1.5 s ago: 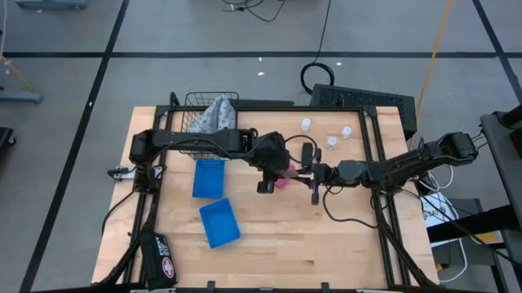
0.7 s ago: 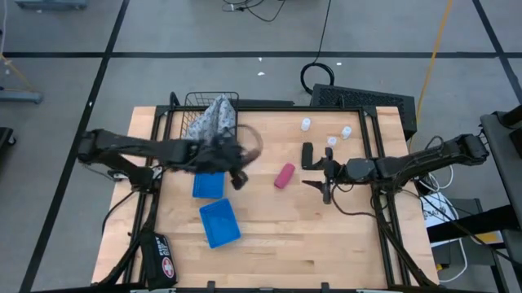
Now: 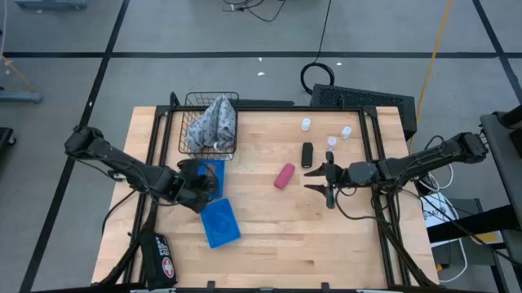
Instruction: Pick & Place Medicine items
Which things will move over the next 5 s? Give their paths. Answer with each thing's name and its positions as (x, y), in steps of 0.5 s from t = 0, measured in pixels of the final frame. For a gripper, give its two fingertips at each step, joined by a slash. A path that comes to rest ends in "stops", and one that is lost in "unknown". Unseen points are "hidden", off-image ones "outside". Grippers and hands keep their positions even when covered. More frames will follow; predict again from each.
robot's left gripper: (209, 178)/(212, 178) (201, 176)/(204, 176) (200, 176)/(203, 176) (200, 177)/(203, 177) (198, 180)/(201, 180) (195, 181)/(204, 182) (193, 180)/(204, 181) (200, 169)/(210, 171) (214, 142)/(221, 151) (225, 146)/(230, 158) (225, 148)/(228, 159)
robot's right gripper: (304, 184)/(304, 175) (304, 184)/(304, 175) (304, 184)/(304, 175) (304, 184)/(304, 175) (304, 184)/(304, 175) (304, 185)/(304, 176) (304, 185)/(304, 176) (306, 186)/(306, 177) (307, 186)/(308, 177) (302, 170)/(305, 162) (301, 162)/(310, 153)

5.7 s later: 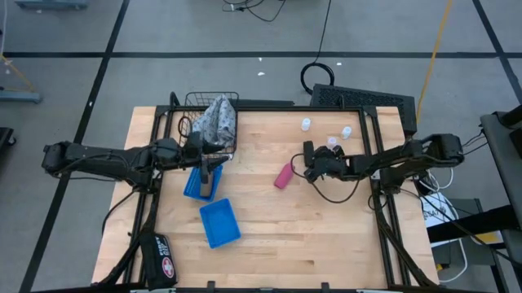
black bandage roll: (308, 153) (304, 154) (305, 154) (305, 153) (304, 151) (303, 151) (303, 150) (303, 150) (304, 148) (296, 149) (293, 163)
robot's right gripper: (310, 161)/(318, 155) (312, 160)/(319, 154) (305, 163)/(316, 156) (301, 164)/(310, 157) (304, 162)/(311, 157) (306, 160)/(312, 155) (301, 158)/(311, 149) (297, 159)/(308, 152) (300, 156)/(308, 151) (299, 157)/(302, 154) (298, 180)/(298, 178)

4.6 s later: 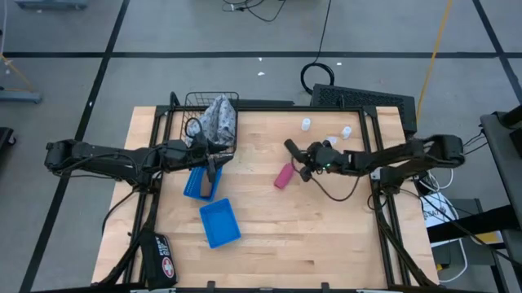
black bandage roll: (294, 150) (293, 167) (292, 184) (291, 195) (291, 195) (288, 187) (290, 181) (292, 174) (293, 166) (294, 158) (293, 161)
robot's left gripper: (230, 147)/(234, 156) (238, 146)/(240, 156) (270, 168)/(269, 179) (283, 187)/(278, 198) (283, 188)/(278, 199) (285, 182)/(282, 195) (283, 185)/(283, 188) (285, 167)/(284, 170) (285, 158)/(284, 161) stops
robot's right gripper: (298, 157)/(299, 155) (299, 183)/(298, 180) (300, 189)/(299, 186) (301, 195)/(300, 192) (301, 194)/(300, 191) (297, 190)/(296, 187) (297, 190)/(296, 186) (304, 181)/(303, 176) (306, 182)/(305, 177) (304, 172)/(304, 166) (301, 172)/(301, 156)

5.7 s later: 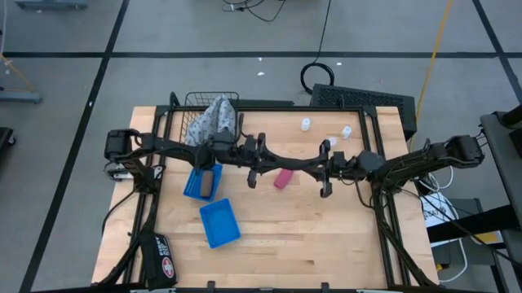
robot's left gripper: (285, 162)/(285, 166) (268, 149)/(270, 164) (286, 156)/(285, 175) (290, 162)/(289, 180) (292, 166)/(291, 176) (285, 161)/(286, 164) (234, 157)/(236, 159) (203, 171)/(205, 171) (198, 179)/(200, 180) (196, 178)/(199, 179) (195, 179)/(205, 179)
robot's right gripper: (299, 164)/(299, 162) (296, 168)/(296, 166) (296, 169)/(296, 167) (296, 170)/(296, 168) (296, 170)/(296, 169) (304, 172)/(304, 161) (314, 173)/(314, 161) stops

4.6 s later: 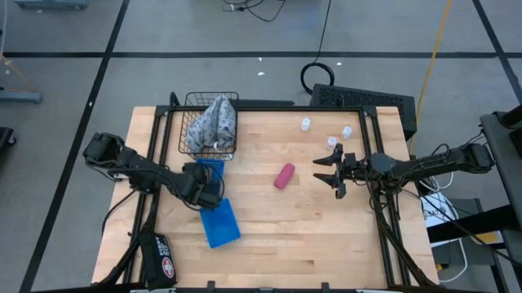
blue plastic tray: (219, 223) (219, 223) (219, 223) (219, 223) (214, 222) (208, 221) (203, 220) (205, 218) stops
robot's left gripper: (198, 179)/(200, 179) (194, 179)/(206, 179) (199, 176)/(212, 179) (223, 228)/(230, 237) (206, 225)/(215, 233) (191, 216)/(202, 223) (194, 200)/(205, 207) (196, 195)/(208, 201) (200, 196)/(212, 201) (200, 196)/(212, 201) (208, 176)/(219, 182)

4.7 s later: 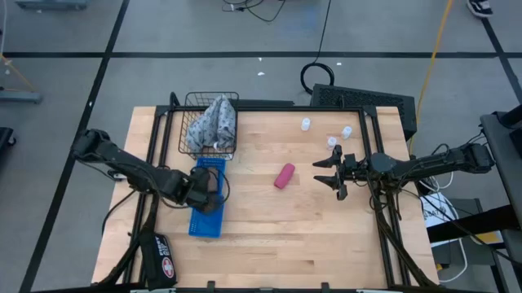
pink bandage roll: (284, 176) (284, 176) (284, 176) (281, 176) (279, 176) (277, 176) (279, 175) (281, 175) (281, 178) (281, 172) (282, 159)
robot's left gripper: (201, 193)/(213, 198) (216, 164)/(226, 171) (251, 154)/(255, 167) (248, 151)/(253, 162) (247, 146)/(252, 156) (247, 145)/(252, 155) (248, 146)/(253, 156) (265, 165)/(267, 180) (277, 171)/(278, 185) (278, 171)/(278, 174) (275, 158)/(275, 160)
robot's right gripper: (314, 176)/(313, 165) (314, 173)/(313, 162) (295, 180)/(295, 169) (293, 170)/(291, 160) (284, 179)/(282, 169) (282, 180)/(279, 171) (281, 175)/(281, 171) (283, 177)/(283, 174) (283, 180)/(283, 176) (284, 180)/(284, 174) (309, 170)/(310, 162)

